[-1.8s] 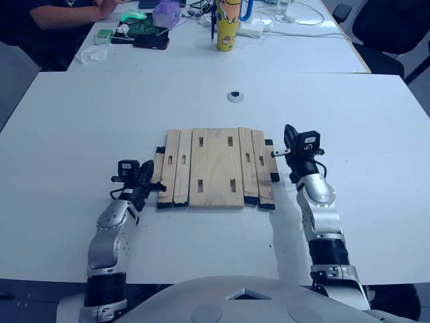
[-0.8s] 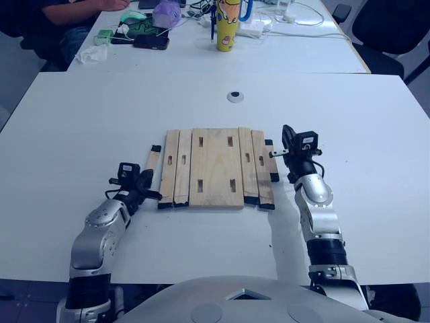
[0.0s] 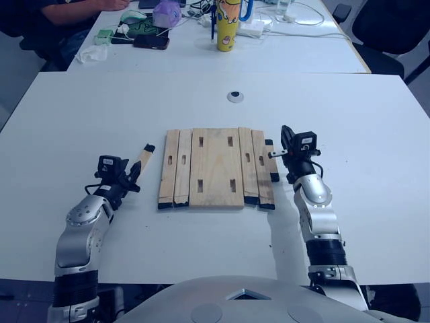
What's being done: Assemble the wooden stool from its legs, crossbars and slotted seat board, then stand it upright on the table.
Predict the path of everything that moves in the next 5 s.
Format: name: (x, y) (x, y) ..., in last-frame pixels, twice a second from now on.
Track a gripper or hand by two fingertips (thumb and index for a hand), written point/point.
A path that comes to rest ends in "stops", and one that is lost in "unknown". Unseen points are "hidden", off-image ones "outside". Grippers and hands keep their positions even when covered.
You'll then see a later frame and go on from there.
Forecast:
short wooden crossbar with black ends: (140, 165) (139, 163) (138, 161) (146, 125) (180, 103) (203, 109) (205, 112) (205, 112) (263, 100) (263, 138) (267, 142)
left gripper: (128, 159)/(140, 161) (128, 163)/(140, 165) (128, 167)/(140, 169) (135, 137)/(148, 141) (164, 117)/(177, 125) (185, 121)/(197, 131) (188, 123)/(200, 133) (187, 122)/(200, 134) (159, 120)/(174, 130) (130, 129)/(133, 130) (128, 131)/(132, 131)
right gripper: (282, 126)/(286, 125) (282, 125)/(286, 125) (282, 125)/(286, 124) (260, 110)/(262, 108) (220, 99)/(222, 99) (212, 82)/(215, 91) (219, 73)/(221, 86) (220, 75)/(221, 86) (281, 71)/(277, 82) (275, 112)/(273, 122) (282, 118)/(279, 128)
person's hand: (124, 1)/(130, 3) (124, 1)/(130, 2) (124, 0)/(130, 1) (130, 0)/(137, 1) (134, 0)/(143, 1) stops

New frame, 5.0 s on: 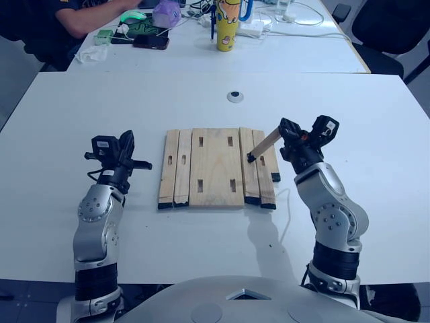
slotted wooden leg: (249, 166) (251, 162) (254, 159) (256, 158) stops
slotted wooden leg: (263, 169) (265, 168) (272, 167) (276, 167) stops
short wooden crossbar with black ends: (273, 160) (274, 160) (279, 158) hidden hidden hidden (284, 156) (284, 156) (284, 156) (284, 156) hidden
right gripper: (282, 118)/(279, 128) (282, 114)/(278, 125) (264, 112)/(271, 110) (263, 120)/(270, 118) (264, 125)/(274, 123) (266, 127)/(281, 125) (270, 87)/(281, 84) (265, 86)/(272, 84) (273, 61)/(276, 60) (298, 0)/(302, 0) (251, 81)/(255, 80)

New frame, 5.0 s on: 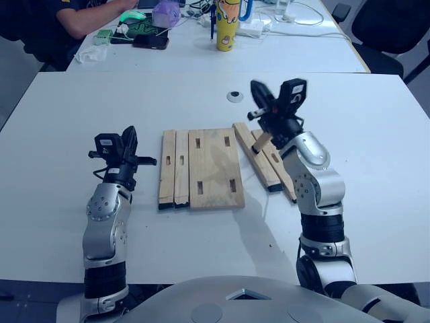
short wooden crossbar with black ends: (265, 137) (265, 135) (266, 135) (263, 136) (253, 118) (249, 75) (216, 59) (204, 68) (194, 77) (197, 64) (193, 56)
slotted wooden leg: (257, 157) (257, 157) (257, 157) (256, 156) (247, 140) (242, 108) (210, 95) (206, 107) (204, 116) (205, 103) (201, 99)
left gripper: (131, 126)/(134, 126) (130, 130)/(134, 130) (129, 130)/(133, 130) (130, 130)/(133, 130) (130, 130)/(134, 130) (132, 128)/(136, 129) (164, 96)/(165, 104) (163, 85)/(164, 95) (154, 70)/(156, 82) (150, 99)/(152, 108) (154, 80)/(158, 95)
right gripper: (251, 81)/(255, 80) (269, 132)/(273, 130) (261, 171)/(273, 164) (257, 178)/(274, 170) (254, 162)/(270, 155) (251, 130)/(270, 122) (229, 126)/(249, 112) (225, 132)/(244, 116) (223, 137)/(241, 120) (224, 128)/(243, 111) (222, 124)/(241, 106)

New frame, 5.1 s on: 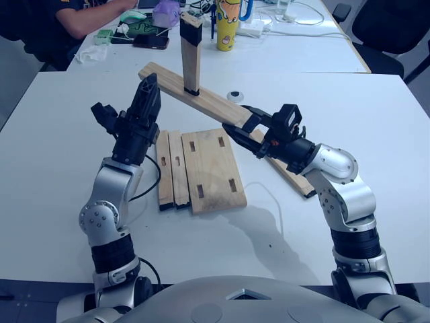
short wooden crossbar with black ends: (191, 55) (183, 69) (183, 77) (184, 86) (180, 100) (179, 135) (183, 150) (189, 151) (187, 142) (179, 145) (178, 151)
slotted wooden leg: (200, 98) (189, 109) (185, 112) (177, 115) (162, 122) (155, 152) (148, 160) (149, 155) (146, 143) (136, 145) (135, 146)
slotted wooden leg: (164, 170) (164, 170) (164, 170) (164, 170) (164, 170) (164, 170) (163, 170) (161, 170) (156, 169) (144, 169) (141, 168)
slotted wooden leg: (178, 169) (178, 169) (178, 169) (178, 169) (178, 169) (178, 169) (177, 169) (175, 170) (170, 169) (159, 168) (155, 168)
slotted wooden seat board: (212, 171) (212, 171) (212, 171) (212, 171) (212, 171) (212, 171) (211, 171) (209, 170) (203, 163) (192, 160) (189, 161)
left gripper: (155, 73)/(159, 90) (149, 74)/(152, 92) (146, 75)/(148, 92) (139, 80)/(141, 95) (129, 87)/(131, 102) (128, 121)/(127, 131) (127, 129)/(122, 138) (133, 120)/(120, 127) (134, 105)/(118, 113) (124, 111)/(107, 119) (130, 108)/(106, 112)
right gripper: (222, 124)/(241, 106) (217, 135)/(233, 115) (215, 140)/(230, 118) (225, 124)/(241, 105) (241, 97)/(259, 83) (252, 118)/(258, 113) (252, 128)/(255, 125) stops

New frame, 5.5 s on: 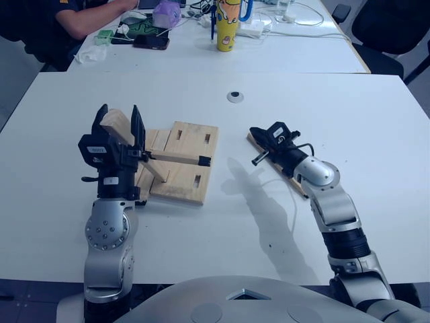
slotted wooden leg: (138, 168) (138, 168) (138, 168) (137, 167) (135, 167) (134, 166) (136, 161) (127, 154) (83, 38) (149, 5) (185, 7)
left gripper: (135, 105)/(105, 104) (57, 7)/(8, 10) (103, 145)/(110, 150) (112, 181)/(129, 187) (112, 192)/(128, 198) (116, 183)/(132, 190) (122, 170)/(137, 176) (113, 165)/(129, 170) (66, 62)/(97, 65) (132, 17)/(165, 27) (163, 17)/(194, 34)
right gripper: (249, 130)/(252, 127) (261, 121)/(265, 119) (273, 117)/(276, 115) (273, 117)/(277, 115) (271, 119)/(275, 117) (270, 120)/(273, 118) (264, 120)/(267, 118) (263, 119)/(266, 117) (265, 94)/(269, 92) (240, 25)/(244, 34) (237, 3)/(238, 7)

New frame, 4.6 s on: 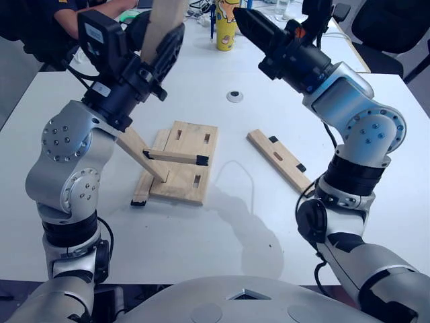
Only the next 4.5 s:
short wooden crossbar with black ends: (176, 157) (177, 158) (177, 158) (177, 158) (177, 158) (177, 158) (176, 157) (187, 156) (221, 144) (241, 128)
slotted wooden leg: (132, 145) (134, 146) (134, 146) (134, 146) (134, 146) (134, 146) (132, 145) (144, 146) (184, 144) (211, 137)
slotted wooden leg: (169, 3) (189, 8) (202, 19) (209, 22) (215, 23) (236, 35) (254, 55) (257, 53) (270, 58) (291, 90)
slotted wooden seat board: (186, 162) (186, 162) (186, 162) (186, 162) (186, 162) (186, 162) (186, 162) (190, 161) (207, 153) (217, 144)
left gripper: (151, 11)/(183, 24) (166, 19)/(197, 36) (178, 33)/(205, 53) (184, 37)/(209, 58) (187, 37)/(212, 59) (94, 0)/(155, 0) (57, 93)/(86, 98) (138, 152)/(155, 167) (171, 150)/(184, 164) (177, 142)/(193, 155)
right gripper: (233, 9)/(238, 22) (238, 1)/(238, 4) (244, 0)/(245, 0) (250, 0)/(250, 0) (255, 0)/(255, 0) (262, 0)/(267, 0) (269, 6)/(277, 17) (272, 3)/(281, 15) (282, 14)/(291, 23) (294, 58)/(304, 61)

